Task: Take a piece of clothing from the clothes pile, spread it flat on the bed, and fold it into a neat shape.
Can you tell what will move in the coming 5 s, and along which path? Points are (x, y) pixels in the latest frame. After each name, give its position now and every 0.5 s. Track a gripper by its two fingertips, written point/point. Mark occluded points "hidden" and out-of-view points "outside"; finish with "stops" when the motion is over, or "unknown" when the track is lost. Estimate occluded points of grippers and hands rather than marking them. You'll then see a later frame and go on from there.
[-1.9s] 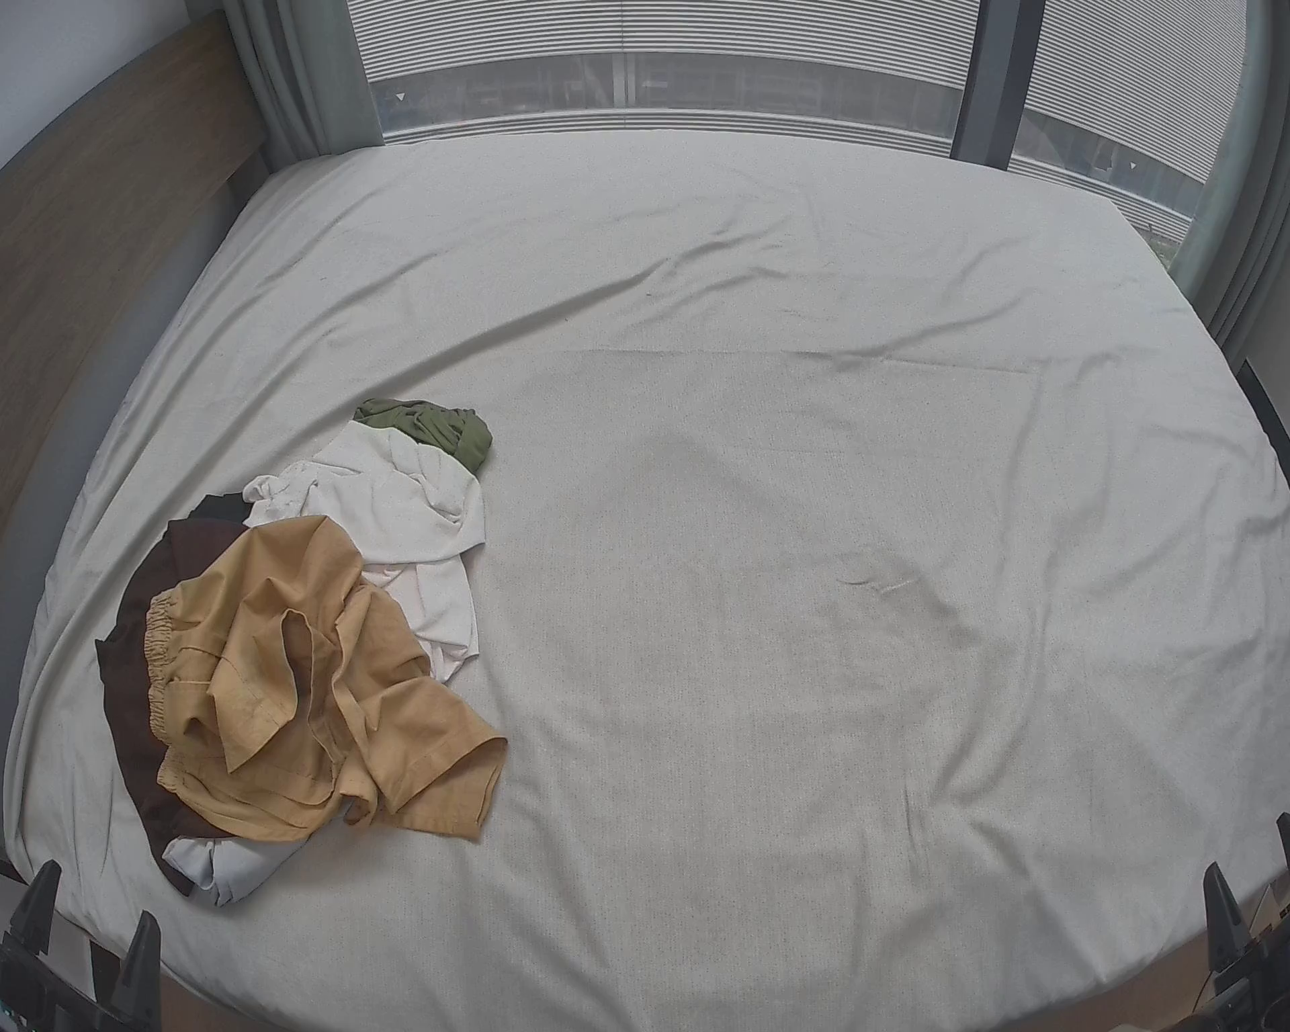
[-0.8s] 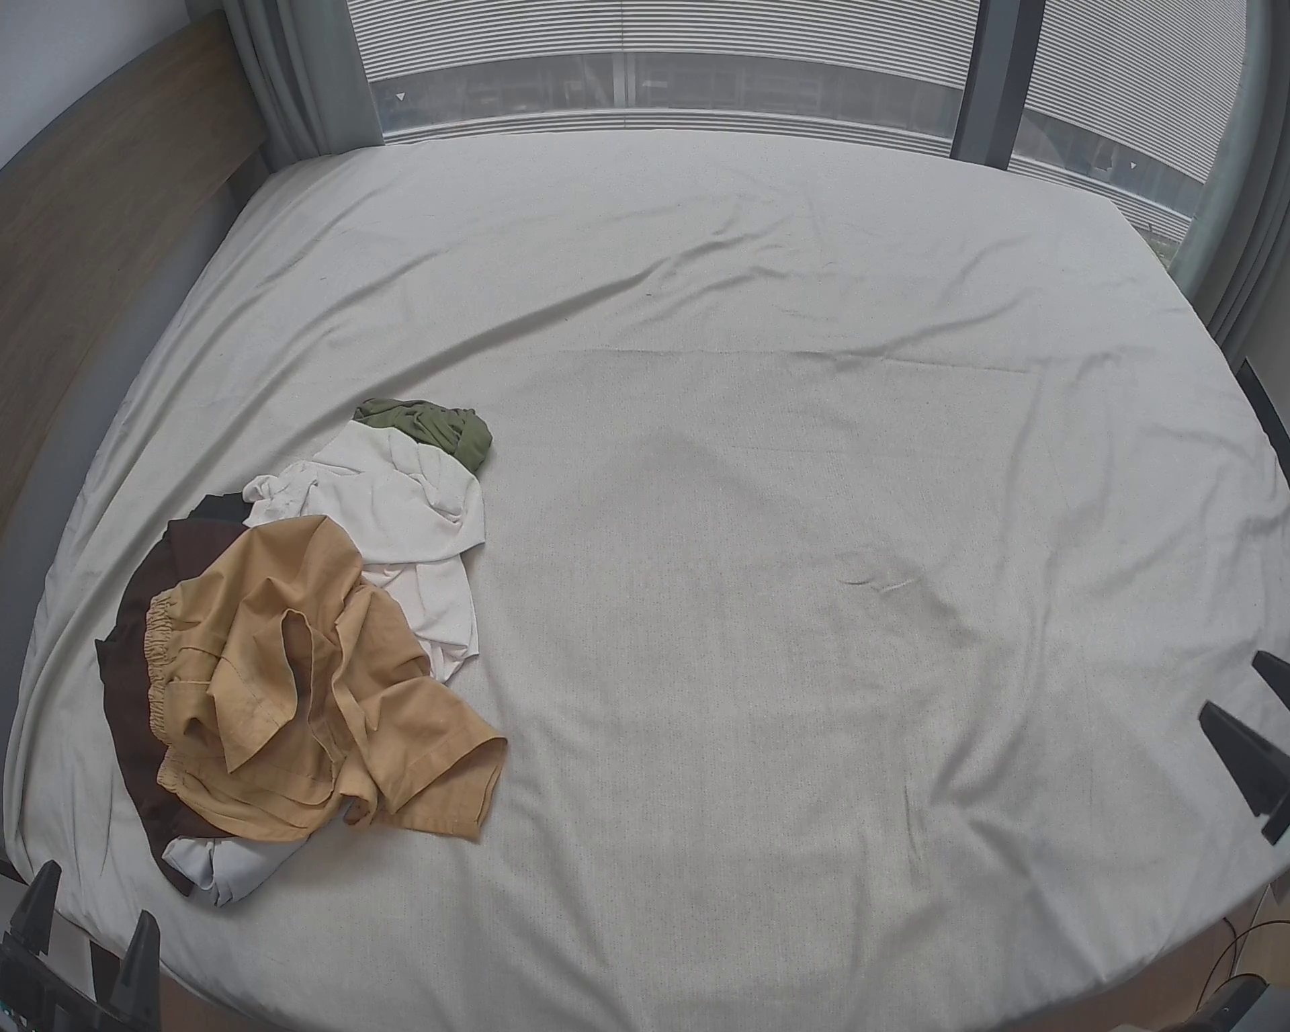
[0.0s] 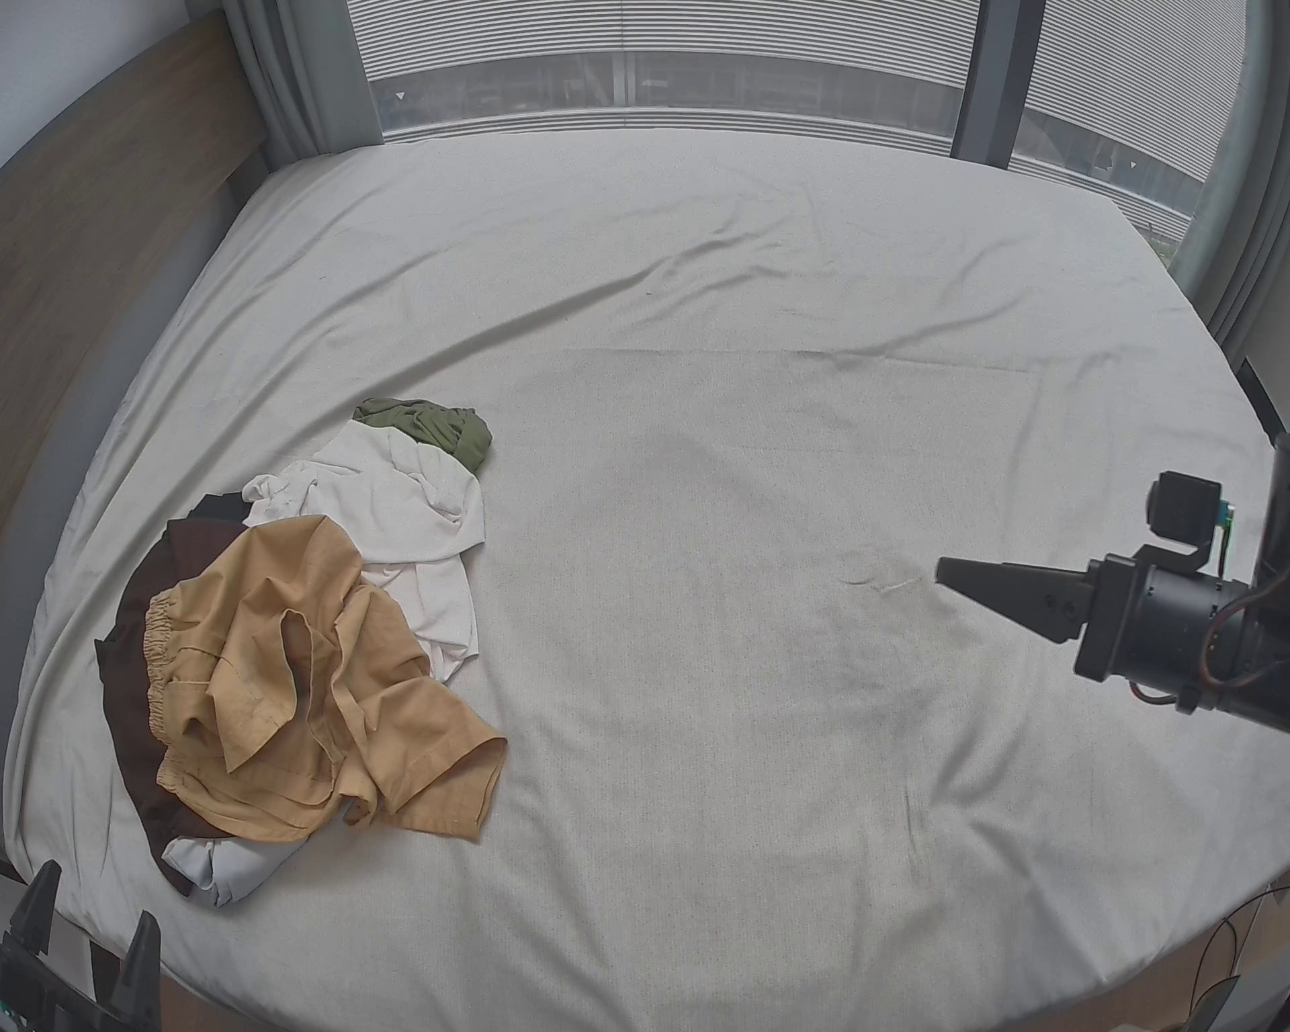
tan drawstring shorts: (306, 695) (306, 695) (306, 695) (306, 695) (306, 695) (306, 695) (306, 695) (307, 696) (310, 699) (327, 709) (342, 714)
robot's right gripper: (927, 562)/(992, 565) (766, 617)/(854, 608) (677, 695)/(770, 675) (573, 720)/(670, 698) (497, 767)/(593, 748) (439, 797)/(533, 784) (405, 808)/(499, 797) (437, 797)/(459, 795) (484, 796)/(489, 796) (563, 793)/(568, 793) (621, 802)/(626, 802)

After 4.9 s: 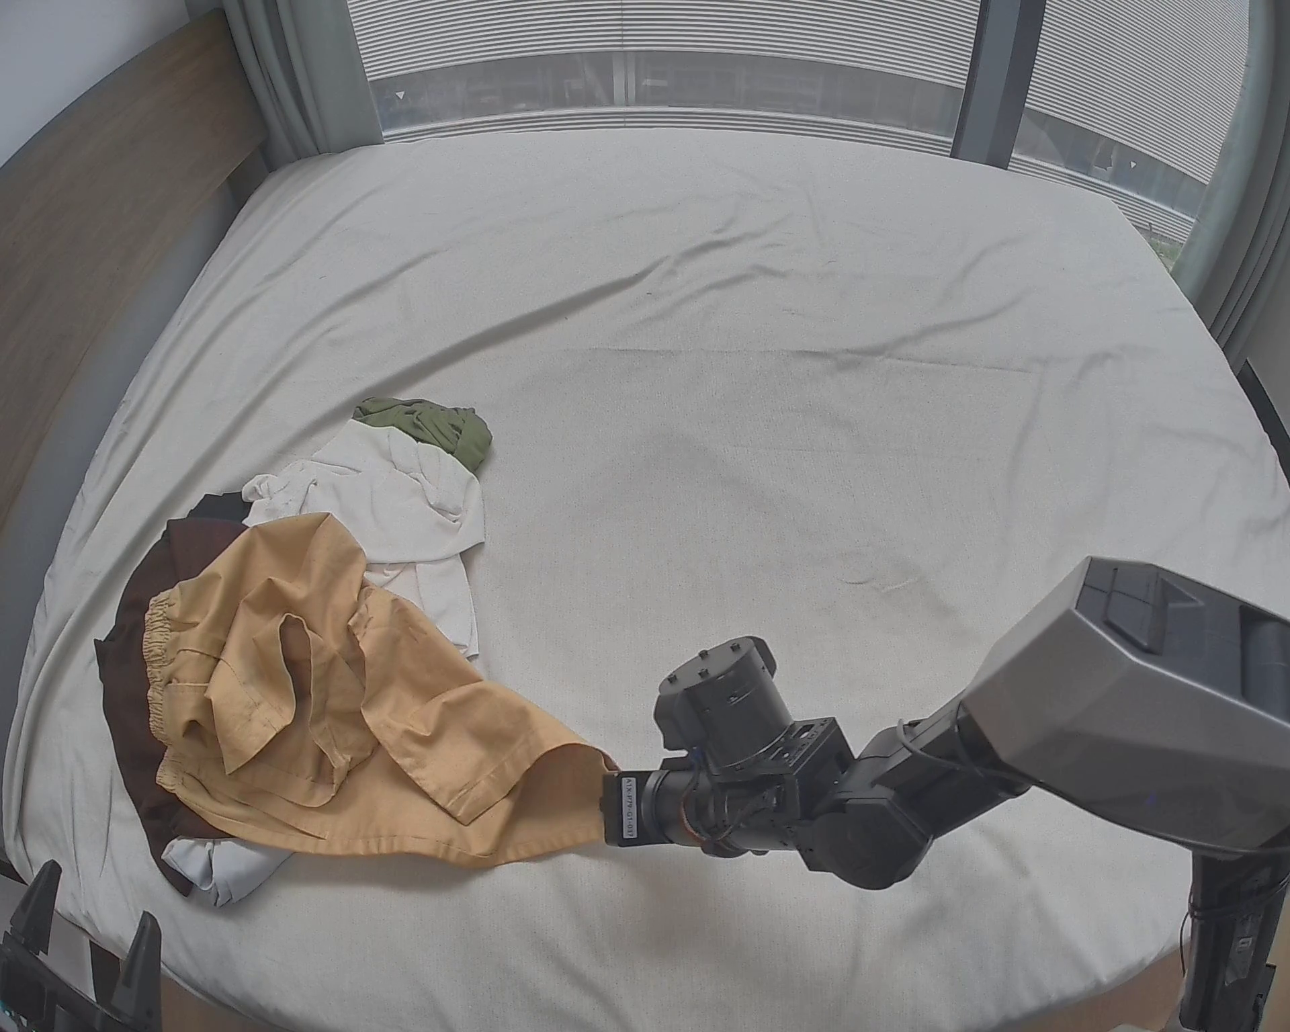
tan drawstring shorts: (339, 714) (355, 716) (417, 729) (479, 743) (539, 757) (573, 766) (584, 769) (591, 771) stops
robot's left gripper: (57, 862)/(147, 914) (57, 862)/(148, 915) (57, 862)/(148, 915) (57, 862)/(148, 915) (58, 862)/(148, 915) (58, 862)/(148, 915) (58, 863)/(149, 916) (58, 863)/(148, 915) (59, 863)/(149, 916) (48, 852)/(135, 906) (38, 779)/(80, 831)
robot's right gripper: (609, 798)/(614, 798) (667, 801)/(672, 801) (737, 800)/(742, 800) (822, 796)/(827, 796) (886, 805)/(890, 805) (916, 825)/(920, 824) (928, 839)/(932, 839) (890, 812)/(964, 806) (855, 764)/(923, 735) (686, 790)/(764, 741) (609, 836)/(694, 784)

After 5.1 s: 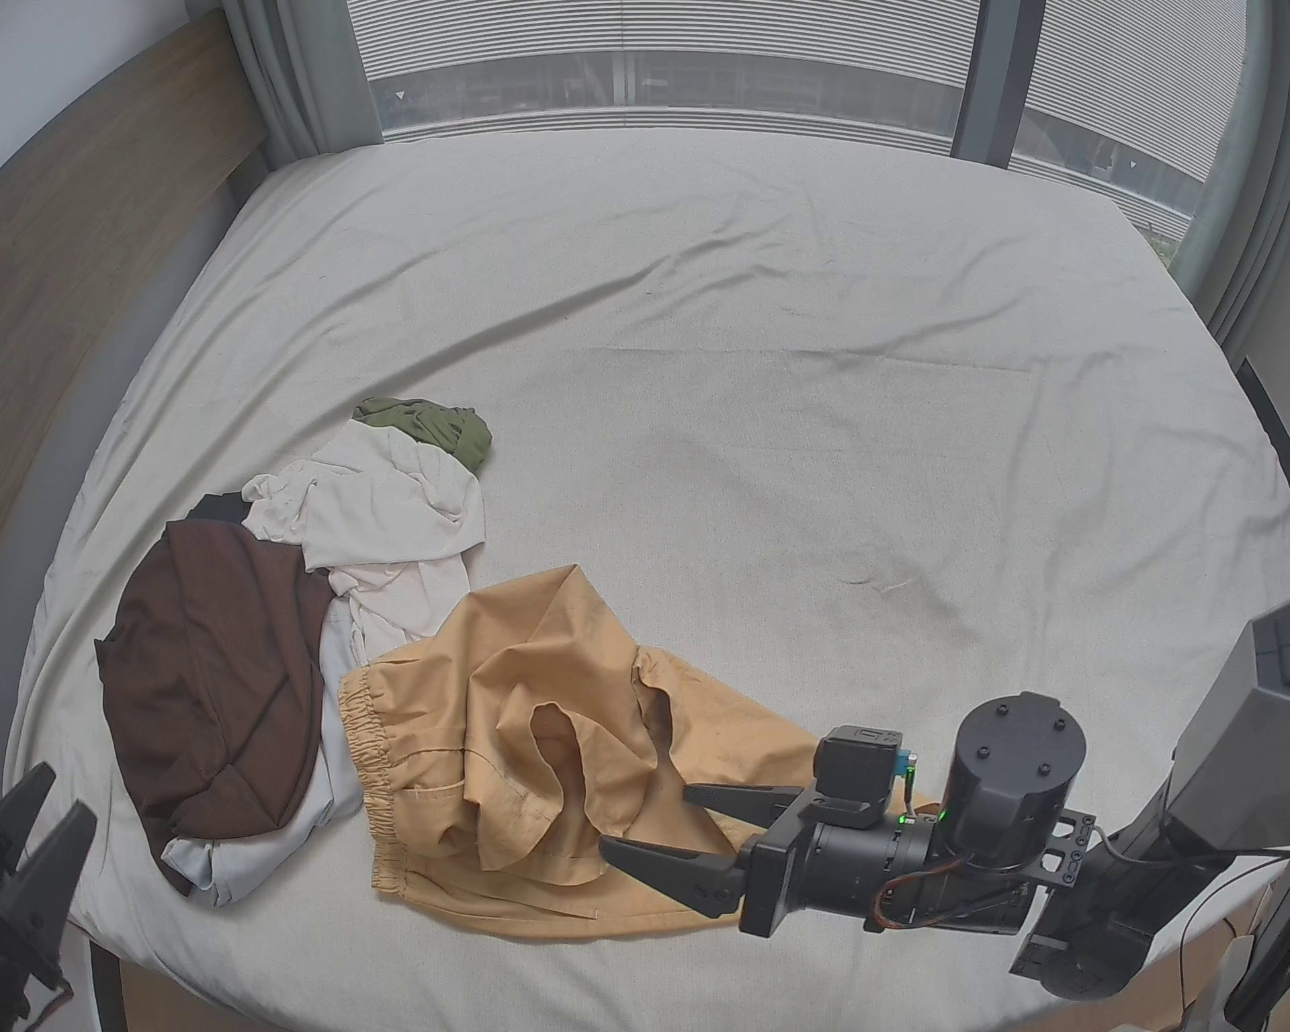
robot's left gripper: (52, 754)/(84, 791) (189, 671)/(232, 665) (288, 694)/(333, 696) (314, 669)/(362, 674) (335, 732)/(384, 733) (364, 759)/(414, 760) (396, 774)/(441, 765) (410, 773)/(454, 763) (410, 749)/(412, 749) (392, 732)/(394, 732) (387, 730)/(389, 729)
robot's right gripper: (599, 840)/(683, 789) (575, 841)/(660, 794) (578, 834)/(662, 791) (582, 824)/(666, 784) (588, 819)/(671, 782) (586, 822)/(669, 785) (586, 823)/(670, 786) (585, 826)/(668, 789) (544, 805)/(630, 768) (477, 792)/(568, 762) (478, 825)/(566, 803)

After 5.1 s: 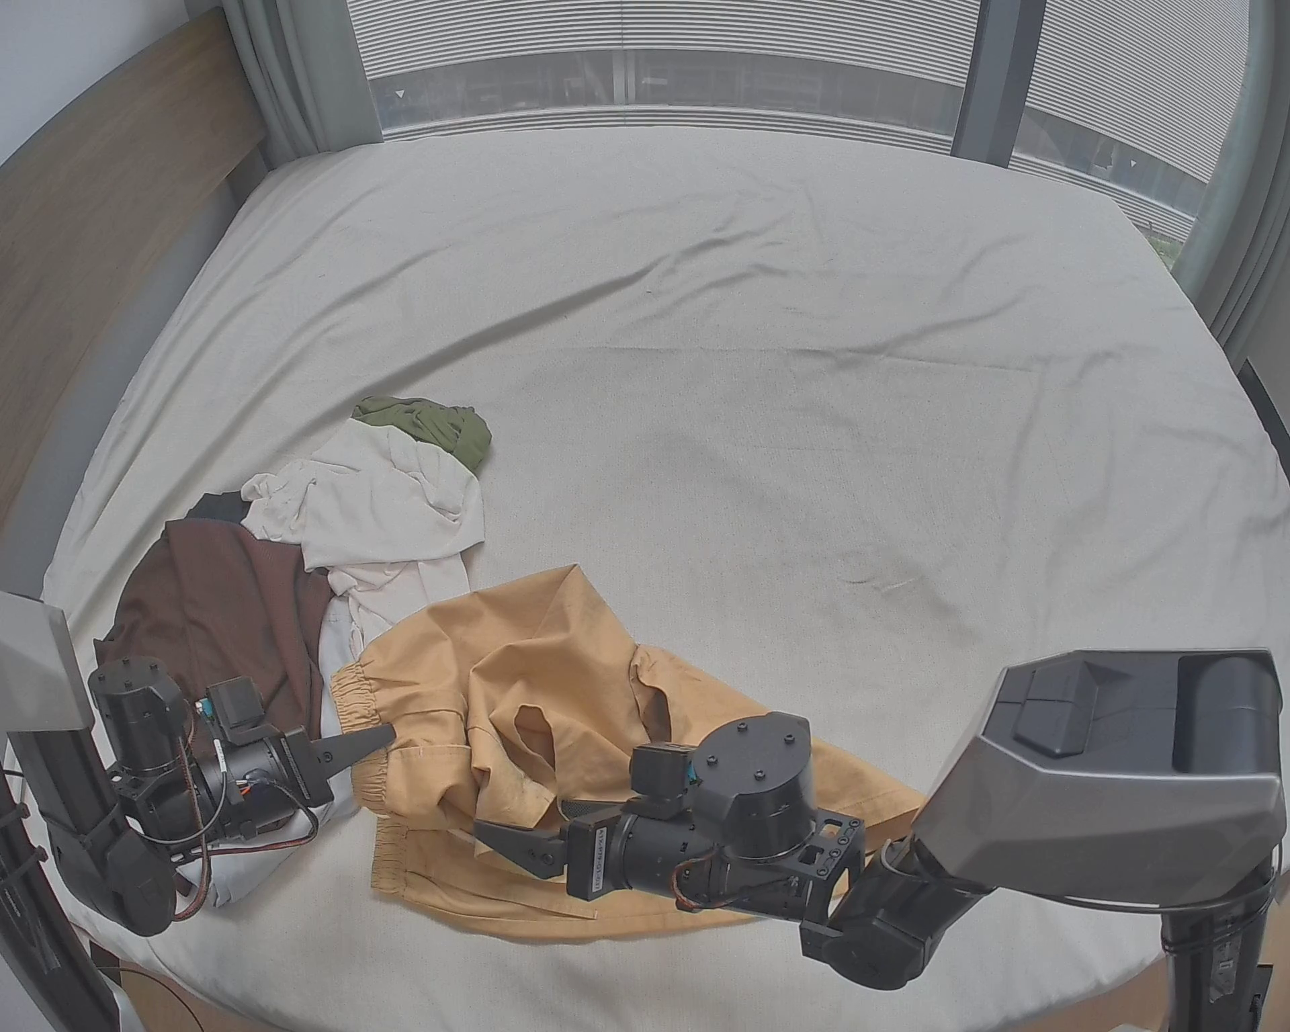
robot's right gripper: (476, 820)/(564, 800) (476, 788)/(536, 785) (510, 745)/(515, 745) (585, 676)/(592, 677) (520, 677)/(607, 691) (492, 771)/(587, 769) (461, 744)/(554, 748) (421, 712)/(515, 723) (407, 688)/(503, 703) (410, 704)/(493, 714) (458, 707)/(462, 707)

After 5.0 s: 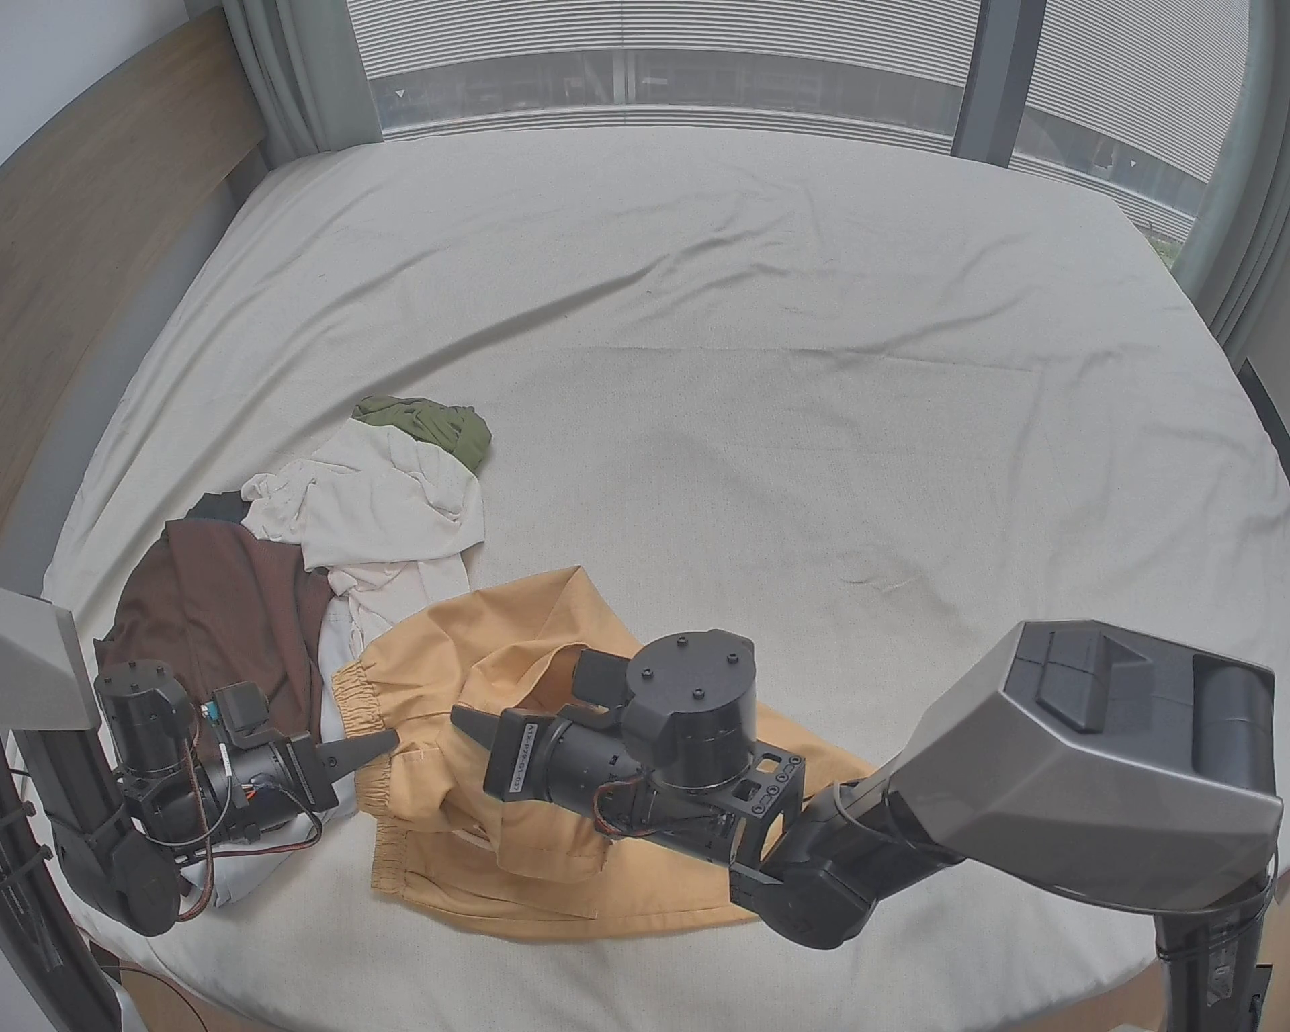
tan drawstring shorts: (591, 768) (594, 761) (603, 752) (614, 743) (625, 734) (634, 724) (640, 715) (642, 701) (640, 690) stops
robot's left gripper: (392, 736)/(394, 735) (391, 703)/(393, 703) (391, 660)/(393, 660) (391, 649)/(394, 650) (389, 623)/(391, 624) (389, 619)/(392, 619) (386, 597)/(389, 597) (371, 575)/(373, 575) (349, 552)/(351, 552) (337, 542)/(339, 541) (332, 545)/(334, 544)
robot's right gripper: (458, 707)/(462, 707) (586, 645)/(590, 645) (764, 585)/(766, 585) (858, 635)/(859, 635) (883, 597)/(884, 597) (917, 551)/(918, 551) (948, 528)/(949, 528) (971, 508)/(973, 509) (979, 506)/(980, 507) (971, 516)/(972, 517) (954, 527)/(955, 526)

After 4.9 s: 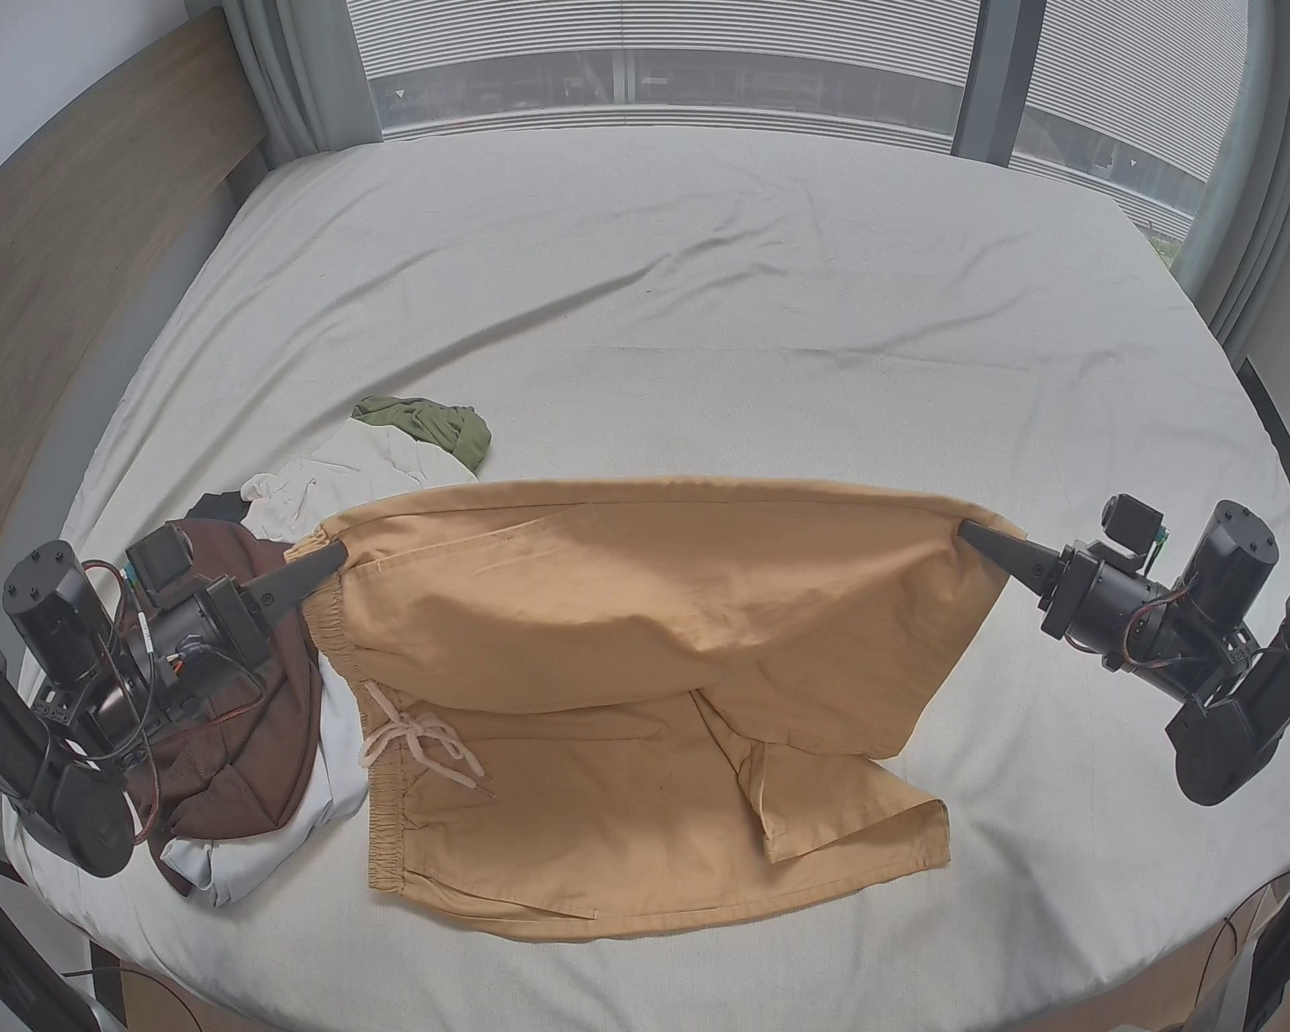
tan drawstring shorts: (637, 685) (633, 680) (630, 675) (627, 672) (627, 673) (627, 673) (624, 679) (616, 692) stops
robot's left gripper: (335, 547)/(337, 547) (320, 537)/(322, 536) (327, 536)/(329, 535) (347, 526)/(349, 525) (364, 514)/(367, 512) (374, 519)/(377, 518) (358, 519)/(398, 490) (339, 527)/(389, 494) (328, 608)/(389, 604) (326, 629)/(387, 626) (333, 630)/(395, 628)
robot's right gripper: (962, 525)/(963, 525) (941, 498)/(942, 498) (916, 486)/(917, 486) (892, 458)/(894, 458) (872, 457)/(873, 457) (862, 456)/(863, 456) (859, 450)/(870, 453) (870, 484)/(909, 490) (836, 675)/(879, 630) (817, 831)/(852, 763) (752, 868)/(790, 804)

